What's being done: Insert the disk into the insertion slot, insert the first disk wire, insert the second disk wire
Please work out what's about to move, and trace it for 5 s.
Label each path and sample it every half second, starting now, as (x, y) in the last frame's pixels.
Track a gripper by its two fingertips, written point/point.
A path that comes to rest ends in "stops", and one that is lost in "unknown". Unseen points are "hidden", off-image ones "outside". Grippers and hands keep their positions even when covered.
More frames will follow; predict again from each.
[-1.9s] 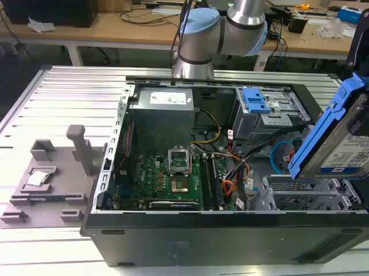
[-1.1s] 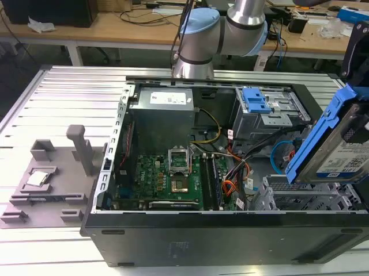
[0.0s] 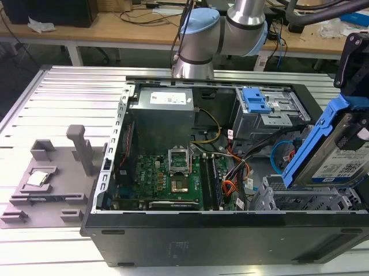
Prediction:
hard disk in blue caddy: (341, 147) (338, 150) (334, 154) (330, 153) (326, 151) (322, 154) (318, 159) (314, 164) (311, 168) (300, 182) (291, 195)
gripper: (333, 131)/(344, 147) (330, 134)/(341, 150) (326, 138)/(337, 154) (321, 137)/(331, 152) (316, 135)/(325, 150) (312, 138)/(321, 153) (308, 144)/(317, 159) (304, 150)/(312, 165) (300, 156)/(308, 171) stops

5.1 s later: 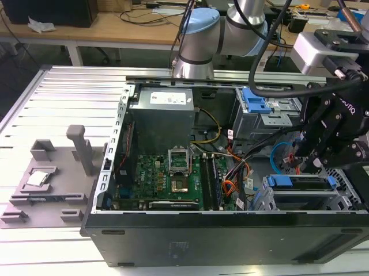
gripper: (300, 157)/(307, 171) (302, 162)/(304, 166) (303, 164)/(304, 164) (315, 163)/(315, 164) (319, 155)/(319, 155) (315, 148)/(315, 148) (313, 147)/(313, 147) (310, 143)/(315, 152) (307, 146)/(312, 155) (302, 150)/(307, 159) (302, 151)/(307, 160)

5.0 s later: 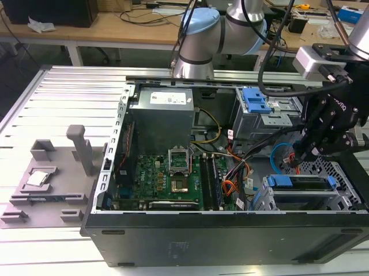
red and orange power cable: (293, 160) (292, 161) (293, 163) (299, 166) (301, 168) (302, 168) stops
gripper: (302, 151)/(307, 160) (304, 154)/(306, 157) (304, 155)/(306, 159) (311, 164)/(313, 169) (316, 169)/(318, 173) (316, 171)/(318, 175) (316, 172)/(318, 176) (318, 173)/(320, 177) (317, 175)/(319, 179) stops

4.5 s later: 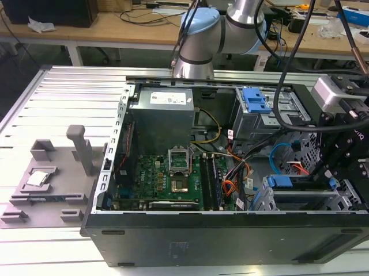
gripper: (317, 176)/(319, 180) (316, 174)/(320, 182) (321, 167)/(326, 175) (324, 164)/(329, 171) (330, 163)/(330, 163) (329, 162)/(329, 162) (326, 162)/(326, 163) (326, 162)/(326, 163) (326, 162)/(326, 163) (324, 161)/(327, 164) (319, 154)/(324, 161)

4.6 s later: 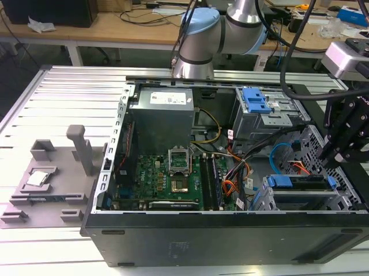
gripper: (323, 159)/(328, 166) (319, 153)/(323, 160) (310, 143)/(313, 149) (299, 142)/(302, 148) (293, 142)/(296, 149) (292, 144)/(296, 150) (289, 144)/(293, 150) (291, 147)/(291, 147) (291, 147)/(291, 147) (290, 145)/(292, 149) (289, 146)/(293, 153)

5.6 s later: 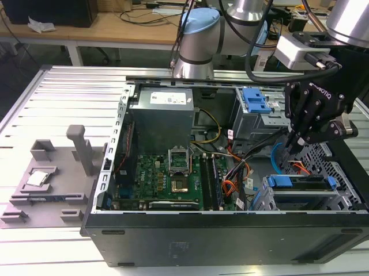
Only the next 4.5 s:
blue SATA data cable: (280, 154) (281, 157) (282, 160) (283, 163) (283, 163) (285, 164) stops
gripper: (290, 148)/(292, 151) (290, 148)/(292, 151) (295, 158)/(297, 160) (296, 166)/(298, 169) (297, 168)/(299, 171) (301, 170)/(303, 173) (302, 171)/(304, 174) (303, 172)/(305, 175) stops

